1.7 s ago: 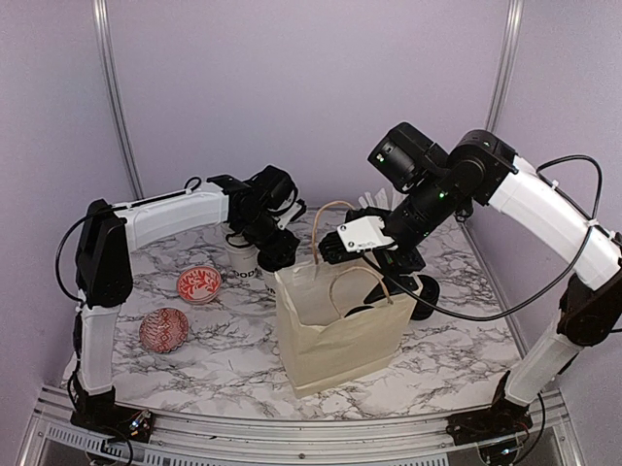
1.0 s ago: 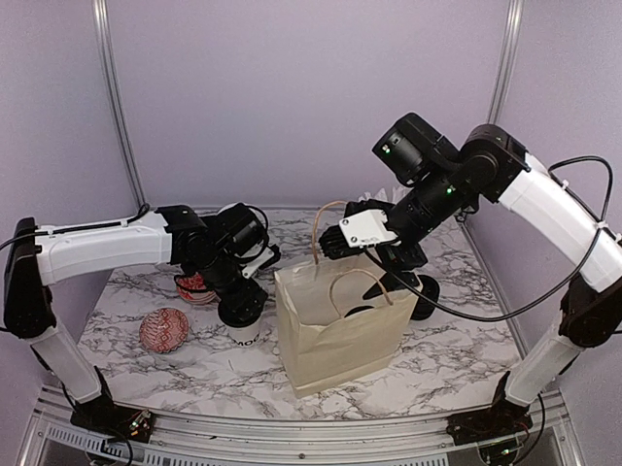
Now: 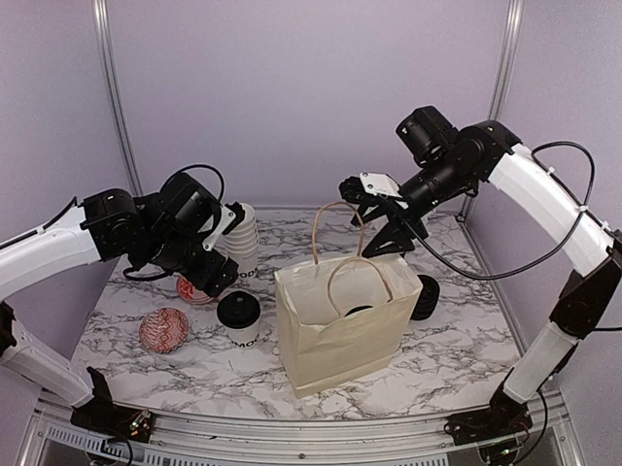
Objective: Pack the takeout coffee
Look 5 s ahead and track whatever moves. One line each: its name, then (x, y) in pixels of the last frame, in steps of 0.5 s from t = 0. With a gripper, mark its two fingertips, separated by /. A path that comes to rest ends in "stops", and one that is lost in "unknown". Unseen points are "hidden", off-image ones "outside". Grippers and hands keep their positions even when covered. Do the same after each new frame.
white coffee cup with black lid: (240, 320) (240, 320) (240, 320) (237, 323) (236, 324) (236, 324) (235, 299) (239, 240) (277, 229) (314, 270) (319, 289)
robot's left gripper: (205, 254)/(235, 279) (221, 289)/(246, 315) (220, 294)/(247, 317) (223, 298)/(248, 318) (224, 299)/(249, 319) (223, 302)/(247, 322) (219, 302)/(240, 322) (191, 195)/(217, 207) (260, 207)/(284, 224) (289, 243)/(314, 265) (303, 263)/(327, 289)
robot's right gripper: (365, 254)/(355, 225) (351, 251)/(351, 251) (359, 251)/(359, 251) (360, 253)/(359, 251) (360, 253)/(359, 251) (360, 254)/(359, 250) (362, 260)/(357, 237) (388, 213)/(384, 188) (384, 222)/(381, 200) (353, 228)/(351, 217) (339, 221)/(339, 221)

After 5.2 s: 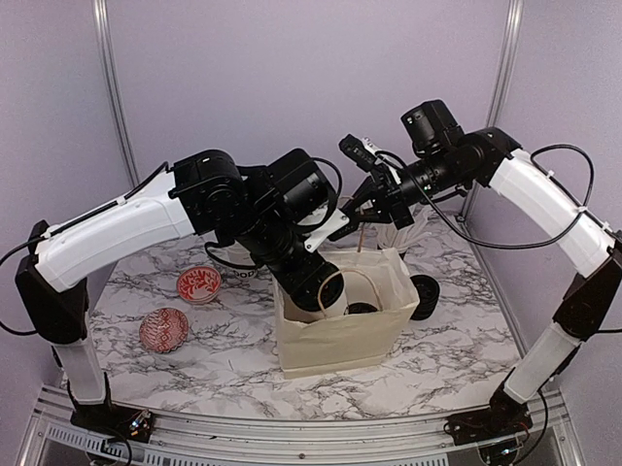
cream paper bag with handles: (341, 312) (340, 309) (326, 313) (325, 320) (322, 333) (314, 347) (310, 355) (306, 359) (306, 361) stops
white coffee cup with black lid: (360, 323) (358, 318) (339, 323) (340, 329) (341, 343) (339, 354) (338, 360) (336, 363) (340, 364) (341, 365) (337, 368)
robot's left gripper: (306, 270)/(330, 297) (301, 272)/(325, 301) (277, 282)/(298, 317) (275, 293)/(293, 332) (267, 283)/(284, 323) (261, 315)/(276, 357) (260, 323)/(278, 364) (262, 331)/(276, 372) (271, 335)/(279, 376) (273, 330)/(278, 372) (272, 326)/(272, 368)
robot's right gripper: (340, 218)/(340, 218) (343, 218)/(343, 218) (359, 234)/(352, 221) (363, 253)/(359, 243) (363, 287)/(356, 272) (359, 294)/(352, 279) (339, 290)/(337, 277) (323, 298)/(324, 287) (315, 308)/(317, 298) (310, 315)/(312, 304) (314, 298)/(316, 287)

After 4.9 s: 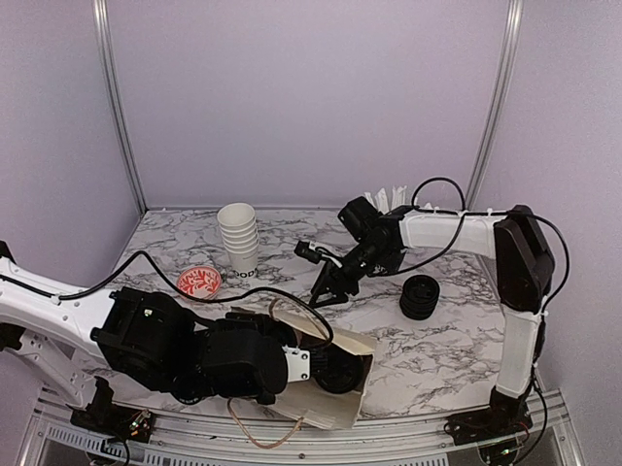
cream paper bag with handles: (301, 362) (300, 365) (299, 372) (299, 372) (293, 377) (288, 379) (289, 369) (297, 355) (298, 349) (292, 351) (290, 319)
white coffee cup with black lid: (337, 368) (336, 370) (336, 373) (336, 373) (331, 379) (326, 386) (326, 382) (330, 370) (329, 367) (324, 373) hidden
robot's left gripper: (271, 325)/(272, 367) (280, 334)/(276, 375) (284, 337)/(278, 375) (285, 337)/(278, 374) (284, 340)/(277, 376) (276, 348)/(270, 385) (277, 346)/(274, 384) (280, 339)/(279, 375) (285, 339)/(285, 374) (285, 333)/(285, 376) (279, 280)/(292, 320)
robot's right gripper: (313, 304)/(315, 294) (315, 307)/(318, 297) (307, 322)/(311, 313) (306, 332)/(308, 325) (299, 340)/(300, 333) (298, 343)/(299, 335) (331, 308)/(333, 299) (337, 312)/(335, 302) (341, 310)/(338, 299) (348, 297)/(347, 286) (350, 283)/(350, 271)

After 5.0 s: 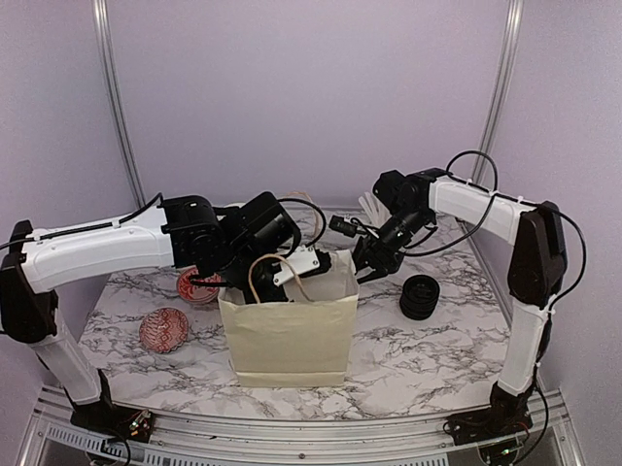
white paper-wrapped straw: hidden (404, 245) (404, 245) (404, 245) (404, 245) (404, 245) (404, 245) (401, 244) (398, 244) (397, 230) (393, 192)
robot's left gripper: (279, 280)/(292, 320) (291, 247)/(309, 286) (283, 181)/(309, 213) (211, 155)/(245, 172) (203, 165)/(236, 181) (204, 168)/(238, 183) (206, 171)/(239, 188) (207, 175)/(241, 193) (208, 179)/(242, 197) (208, 180)/(242, 197) (197, 169)/(232, 184)
robot's right gripper: (350, 283)/(350, 271) (370, 246)/(371, 235) (408, 204)/(411, 196) (414, 197)/(420, 191) (408, 208)/(414, 204) (406, 198)/(412, 193) (397, 215)/(403, 208) (397, 222)/(403, 215) (396, 231)/(401, 225) (397, 221)/(397, 221) (416, 163)/(416, 163)

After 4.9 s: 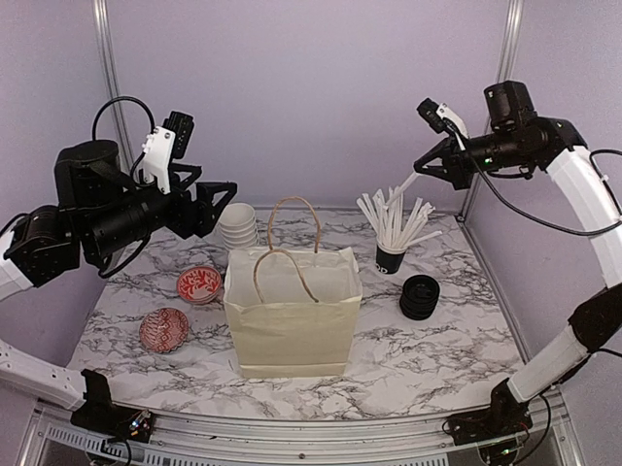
white paper-wrapped straw: (397, 194) (370, 179) (361, 161) (313, 264) (294, 238) (290, 224) (284, 244) hidden hidden hidden hidden
robot's left gripper: (200, 171)/(235, 187) (184, 164)/(220, 178) (182, 165)/(219, 178) (178, 167)/(215, 180) (175, 170)/(212, 183) (174, 169)/(210, 182) (176, 173)/(212, 187) (174, 180)/(218, 197) (172, 195)/(219, 212) (172, 212)/(210, 227) (174, 211)/(212, 227)
robot's right gripper: (415, 168)/(415, 168) (432, 146)/(432, 146) (433, 132)/(433, 132) (356, 213)/(356, 213) (339, 185)/(339, 185) (342, 161)/(342, 161) (325, 189)/(325, 189) (330, 232)/(321, 211) (408, 210)/(416, 193) (406, 204)/(415, 194) (386, 208)/(392, 201)

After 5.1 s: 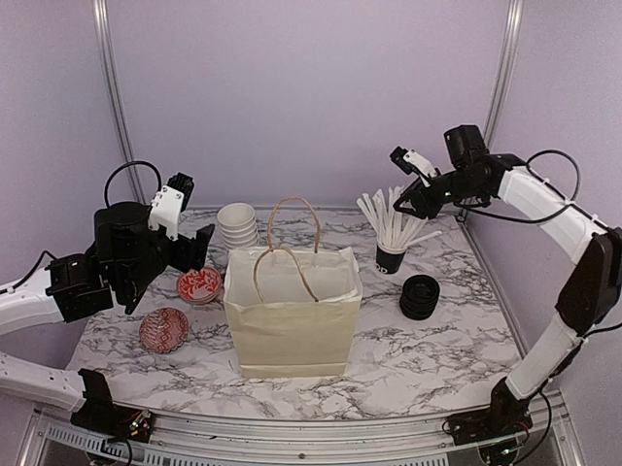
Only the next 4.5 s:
white paper-wrapped straw: (411, 243) (411, 243) (411, 243) (412, 238) (416, 215) (406, 188) (379, 189) (336, 235) (296, 283) hidden
robot's right gripper: (396, 207)/(403, 199) (432, 231)/(445, 221) (430, 239)/(436, 235) (434, 230)/(434, 230) (453, 205)/(453, 205) (457, 182)/(457, 182) (440, 179)/(440, 179) (402, 211)/(402, 211) (334, 256)/(334, 256) (321, 273)/(314, 249)

